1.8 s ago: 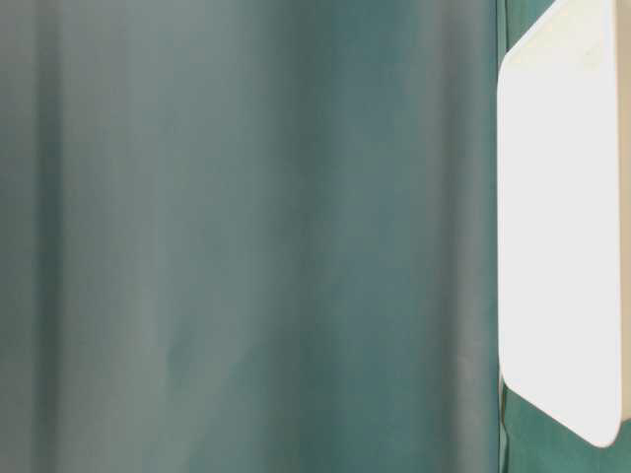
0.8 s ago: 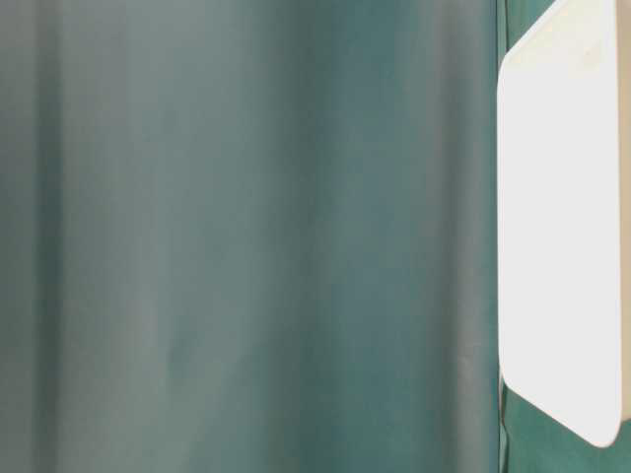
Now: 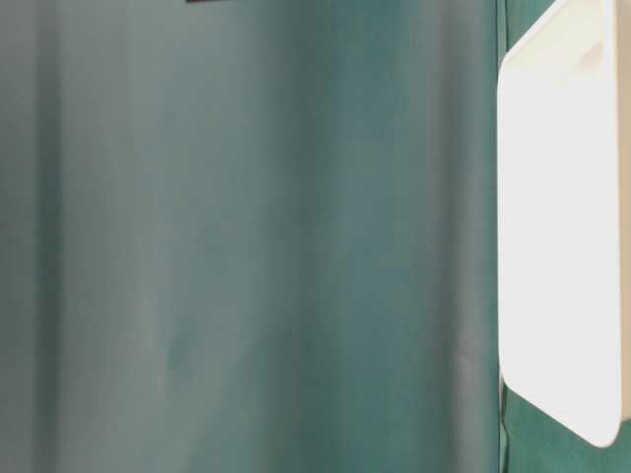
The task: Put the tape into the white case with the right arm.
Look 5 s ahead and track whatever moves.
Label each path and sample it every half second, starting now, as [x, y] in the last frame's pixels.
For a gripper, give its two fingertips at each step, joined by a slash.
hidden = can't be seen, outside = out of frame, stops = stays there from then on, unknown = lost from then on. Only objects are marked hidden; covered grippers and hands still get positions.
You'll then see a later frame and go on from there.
black tape roll: hidden hidden [568, 37] [545, 66] [568, 74] [599, 85] stops
robot's right gripper: outside outside [544, 47]/[539, 49] [526, 77]/[522, 77] [539, 78]/[515, 76] [554, 41]/[519, 42] outside outside outside outside outside

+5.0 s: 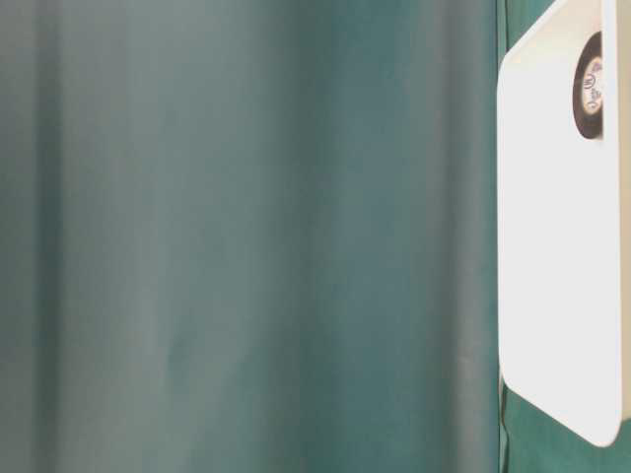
robot's right gripper: outside outside/[605, 19] outside outside outside outside outside outside outside outside [537, 347]/[531, 342]

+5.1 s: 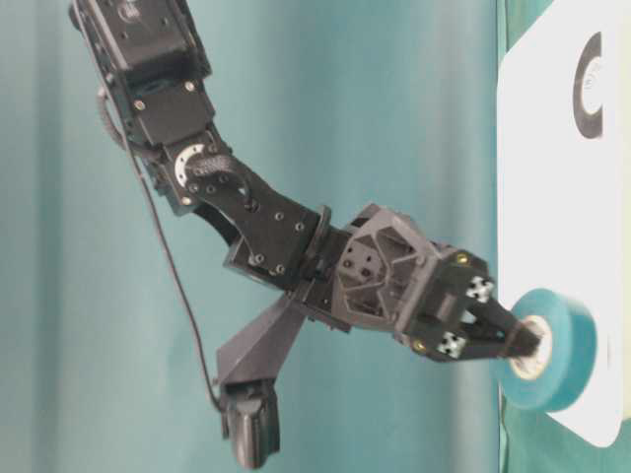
teal tape roll: [545, 350] [533, 336] [557, 331] [597, 322] stops
robot's right gripper: [527, 344]/[522, 338] [510, 332]/[505, 327] [527, 342]/[502, 317] [537, 287]/[504, 261] [533, 118]/[502, 106] outside outside outside outside outside outside

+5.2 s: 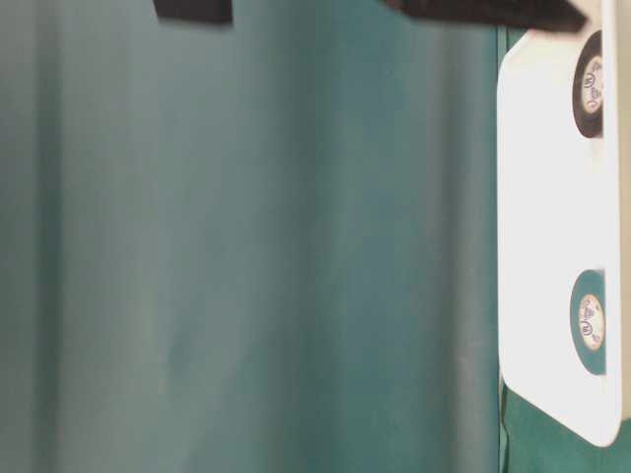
yellow tape roll: hidden hidden hidden hidden hidden hidden hidden [627, 165] [570, 164] [567, 177] [565, 189]
robot's right gripper: outside/[598, 9] outside/[628, 124] outside outside outside outside outside outside [539, 169]/[532, 167] [500, 186]/[496, 182] [499, 198]/[496, 194]

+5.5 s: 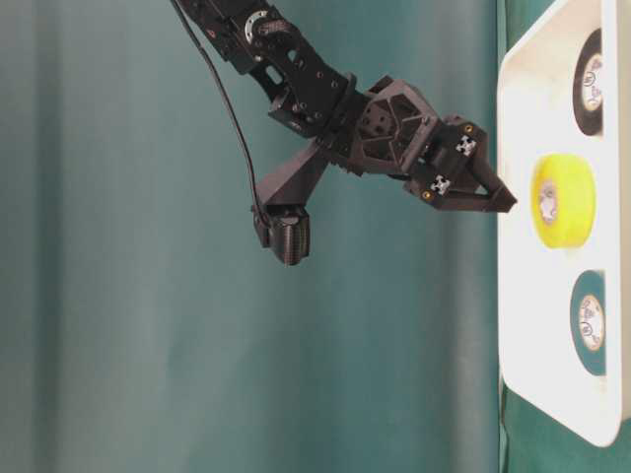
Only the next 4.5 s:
robot's right gripper: [510, 214]/[483, 185] [521, 158]/[493, 136] [505, 16]/[480, 10] outside outside outside outside outside outside outside

